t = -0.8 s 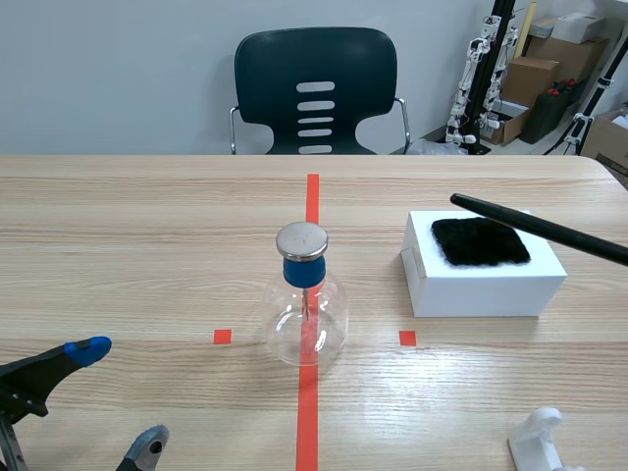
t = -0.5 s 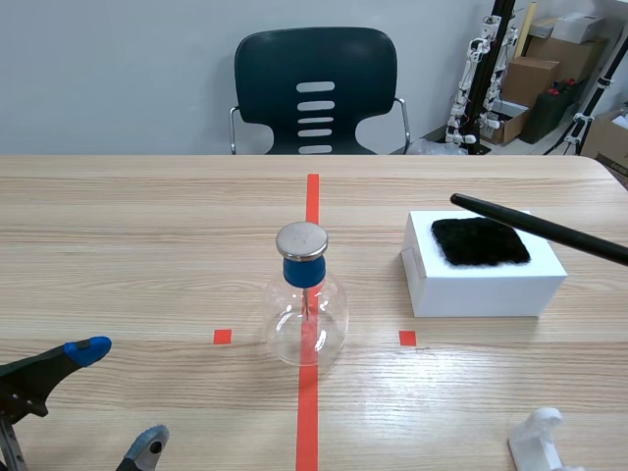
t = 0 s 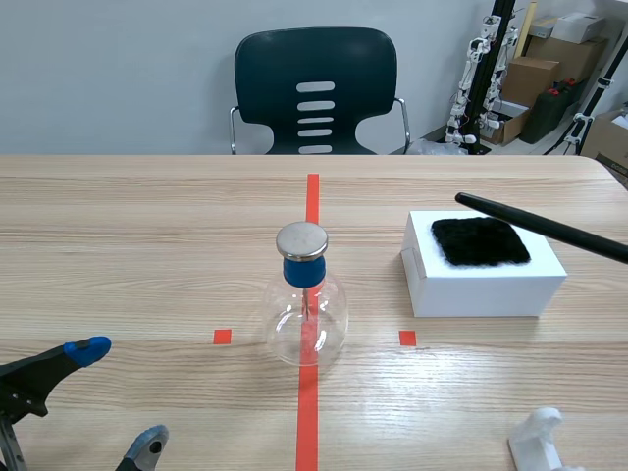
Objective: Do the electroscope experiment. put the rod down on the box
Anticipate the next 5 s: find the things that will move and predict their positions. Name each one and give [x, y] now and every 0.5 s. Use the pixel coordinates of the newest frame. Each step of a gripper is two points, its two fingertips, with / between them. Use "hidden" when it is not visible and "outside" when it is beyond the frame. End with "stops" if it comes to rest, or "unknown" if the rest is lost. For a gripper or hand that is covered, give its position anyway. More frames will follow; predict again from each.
black rod with red band: [626, 270] [626, 268] [626, 259] [569, 305] [504, 383] [477, 393] [446, 411] [424, 436] [415, 448] stops
right gripper: outside outside outside [617, 292]/[620, 320] [551, 365]/[558, 392] [525, 380]/[530, 404] [492, 400]/[495, 423] [466, 426]/[469, 447] [456, 438]/[459, 460] [456, 435]/[459, 456] [466, 396]/[474, 468]

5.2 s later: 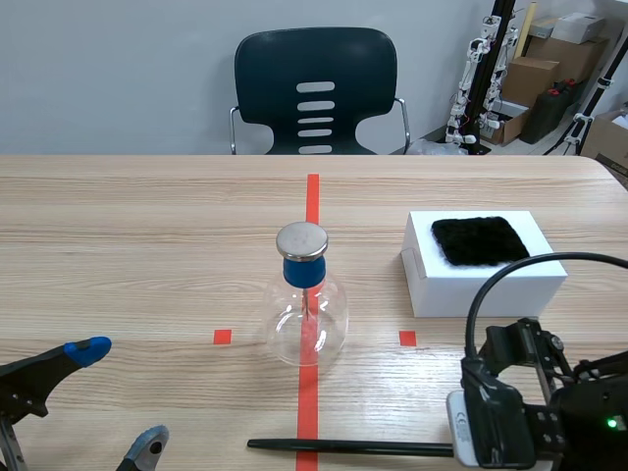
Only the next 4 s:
right gripper: [472, 381]/[480, 469] [543, 329]/[540, 457] [576, 322]/[571, 459] stops

